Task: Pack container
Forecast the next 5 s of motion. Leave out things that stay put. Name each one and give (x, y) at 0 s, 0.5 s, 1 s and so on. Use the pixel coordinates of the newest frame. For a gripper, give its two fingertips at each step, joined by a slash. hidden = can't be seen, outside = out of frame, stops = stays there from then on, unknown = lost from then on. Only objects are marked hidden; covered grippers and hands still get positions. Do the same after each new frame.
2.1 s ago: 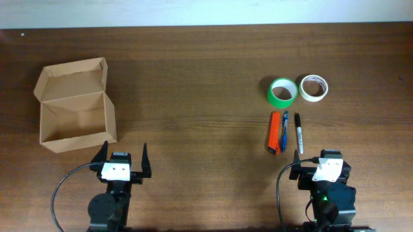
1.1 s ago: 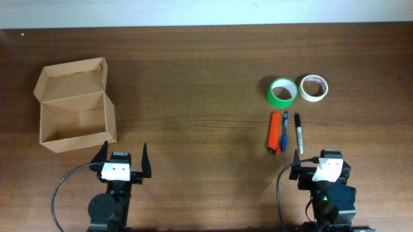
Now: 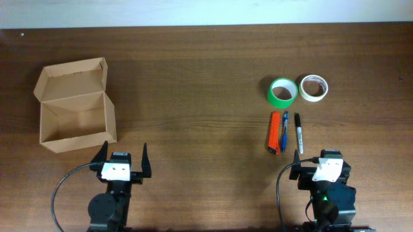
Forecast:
open cardboard box: (75, 105) (75, 105) (75, 105) (75, 105) (75, 105) (75, 105) (75, 105) (75, 105) (80, 97) (110, 78) (163, 75)
robot's left gripper: (108, 143)/(144, 144) (108, 143)/(144, 144) (115, 146)/(148, 147) (91, 101)/(133, 104) (90, 59)/(130, 63) (99, 81)/(135, 85) (89, 116)/(119, 107) (103, 123)/(120, 118) (113, 121)/(113, 121) (147, 84)/(148, 84) (187, 80)/(187, 80)
robot's right gripper: (297, 151)/(332, 152) (297, 151)/(332, 152) (297, 144)/(332, 144) (295, 137)/(331, 135) (298, 84)/(335, 83) (291, 100)/(324, 106) (291, 100)/(323, 107) (291, 100)/(323, 107) (291, 100)/(323, 107) (305, 94)/(338, 103) (375, 67)/(409, 86)

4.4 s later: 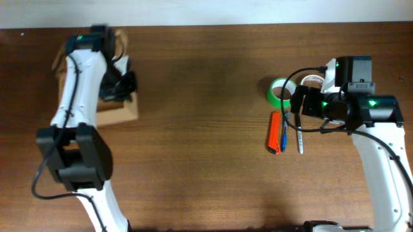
open cardboard box: (96, 79) (149, 75) (203, 72) (222, 85) (227, 89) (229, 83) stops
robot's left gripper: (133, 99)/(133, 99) (177, 78)/(177, 78) (224, 101)/(224, 101) (239, 124)/(239, 124) (238, 125)/(238, 125) (242, 117)/(242, 117) (231, 112)/(250, 122) (219, 78)/(242, 89) (134, 28)/(164, 30) (53, 74)/(87, 70) (36, 117)/(71, 105)
robot's right gripper: (293, 99)/(326, 107) (367, 66)/(403, 84) (374, 73)/(407, 92) (374, 72)/(406, 92) (373, 72)/(406, 92) (373, 72)/(406, 92) (373, 72)/(405, 92) (373, 72)/(405, 92) (368, 72)/(400, 90) (326, 77)/(362, 85) (308, 72)/(342, 79)

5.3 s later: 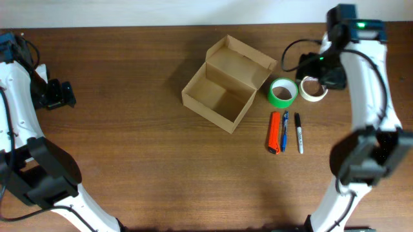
green tape roll: (282, 93) (282, 93) (282, 93) (282, 93) (284, 93) (302, 59) (266, 59) (233, 64) (213, 87) (211, 87) (209, 88)
robot's right gripper: (296, 81)/(321, 88) (288, 79)/(309, 87) (286, 88)/(306, 97) (288, 93)/(303, 100) (296, 97)/(296, 97) (318, 59)/(319, 59) (300, 30)/(300, 30) (242, 65)/(242, 65) (222, 78)/(222, 78) (220, 79)/(221, 79) (218, 79)/(219, 79)

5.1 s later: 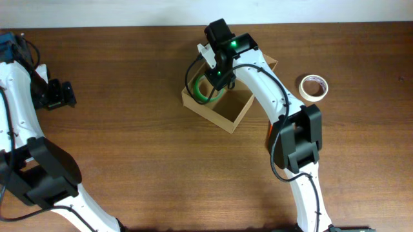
white masking tape roll: (314, 88) (314, 88) (314, 88) (314, 88) (314, 88) (314, 88) (314, 88) (314, 89) (315, 76) (315, 29) (265, 58)
robot's right gripper: (218, 80)/(219, 80) (219, 86)/(223, 83) (219, 69)/(231, 60) (338, 39)/(371, 34) (350, 83)/(370, 92) (327, 83)/(340, 92) (317, 86)/(330, 95) (318, 96)/(324, 100) (320, 90)/(320, 90) (324, 21)/(324, 21) (251, 51)/(252, 51)

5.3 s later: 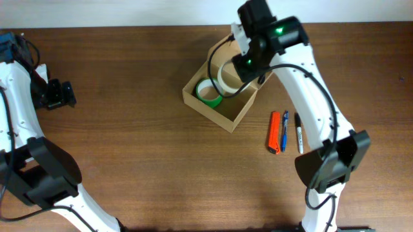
white masking tape roll: (235, 76) (226, 80) (217, 84) (209, 86) stops
robot's right gripper: (246, 73)/(246, 73) (237, 76)/(237, 76) (226, 75)/(227, 75) (217, 81)/(217, 81) (217, 82)/(217, 82) (219, 80)/(219, 80) (219, 80)/(220, 80) (213, 67)/(225, 62) (241, 30)/(256, 24) (355, 77)/(376, 81) (286, 117)/(304, 119)

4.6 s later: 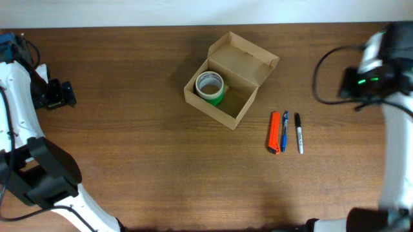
orange utility knife: (274, 133) (274, 133) (274, 133) (274, 133) (274, 132) (275, 118) (263, 109) (248, 103) (232, 97) (226, 97) (221, 99)
robot's right gripper: (334, 92)/(354, 96) (279, 122)/(296, 123) (268, 130)/(284, 130) (264, 126)/(279, 126) (269, 135)/(277, 135) (271, 128)/(275, 128) (279, 62)/(283, 62) (256, 75)/(259, 74) (231, 97)/(233, 95) (218, 98)/(220, 96) (217, 100)/(219, 98)

